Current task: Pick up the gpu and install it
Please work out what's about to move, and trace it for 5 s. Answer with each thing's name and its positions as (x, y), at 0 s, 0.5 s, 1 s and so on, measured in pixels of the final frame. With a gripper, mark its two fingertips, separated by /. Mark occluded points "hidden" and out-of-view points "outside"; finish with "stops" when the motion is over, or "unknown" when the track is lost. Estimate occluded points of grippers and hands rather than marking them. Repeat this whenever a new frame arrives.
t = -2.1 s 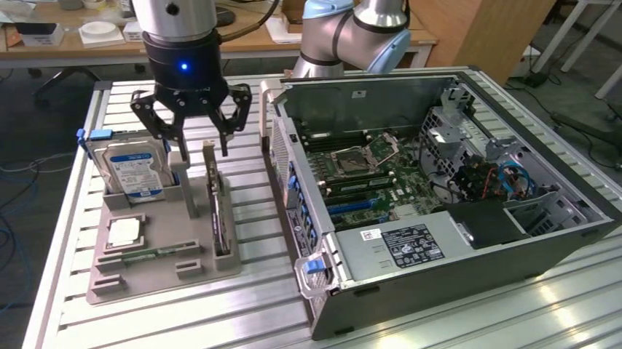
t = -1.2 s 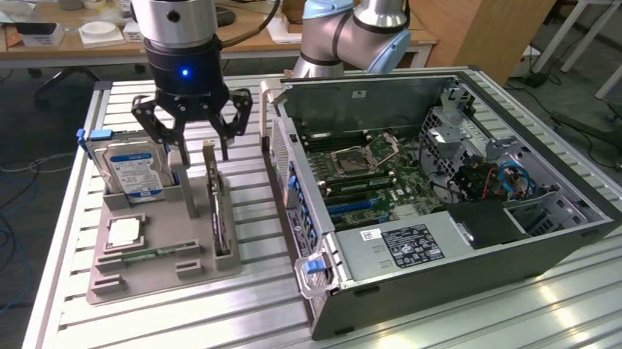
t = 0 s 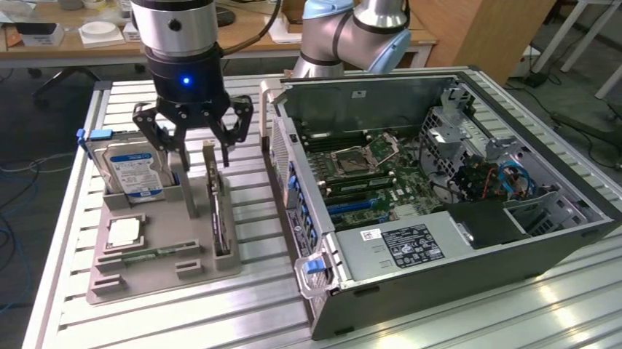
gripper: (225, 166)/(190, 171) (225, 169)/(190, 174) (226, 172)/(191, 177) (226, 175)/(191, 179) (227, 177)/(191, 182) (227, 180)/(192, 184) (227, 179)/(192, 183) (227, 179)/(192, 184) stops

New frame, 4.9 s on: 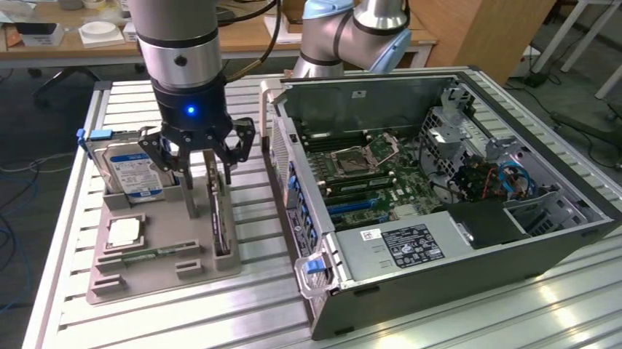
gripper: (227, 183)/(193, 188) (227, 185)/(193, 189) (228, 187)/(194, 191) (228, 189)/(194, 193) (228, 190)/(194, 195) (228, 191)/(194, 196) (230, 191)/(196, 196) (230, 192)/(196, 197) (230, 195)/(197, 200) stops

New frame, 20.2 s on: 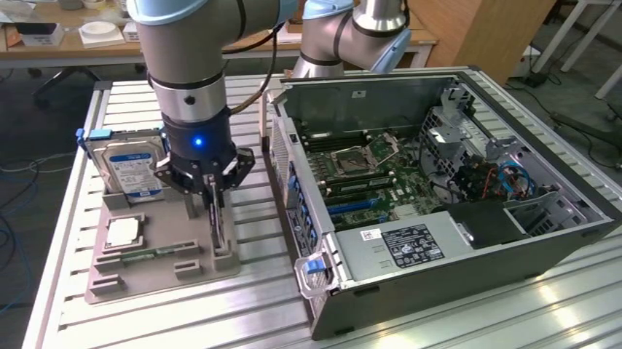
slim graphics card: (215, 196) (214, 194) (213, 190) (213, 186) (212, 181) (211, 177) (210, 174) (209, 168) (209, 164) (208, 160) (207, 153)
gripper: (221, 207)/(210, 209) (220, 204)/(209, 206) (220, 201)/(209, 203) (219, 196)/(208, 198) (218, 191)/(207, 193) (218, 188)/(206, 190) (217, 184)/(205, 185) (217, 181)/(205, 183) (216, 175)/(203, 177) (215, 171)/(203, 172) (214, 164)/(201, 165)

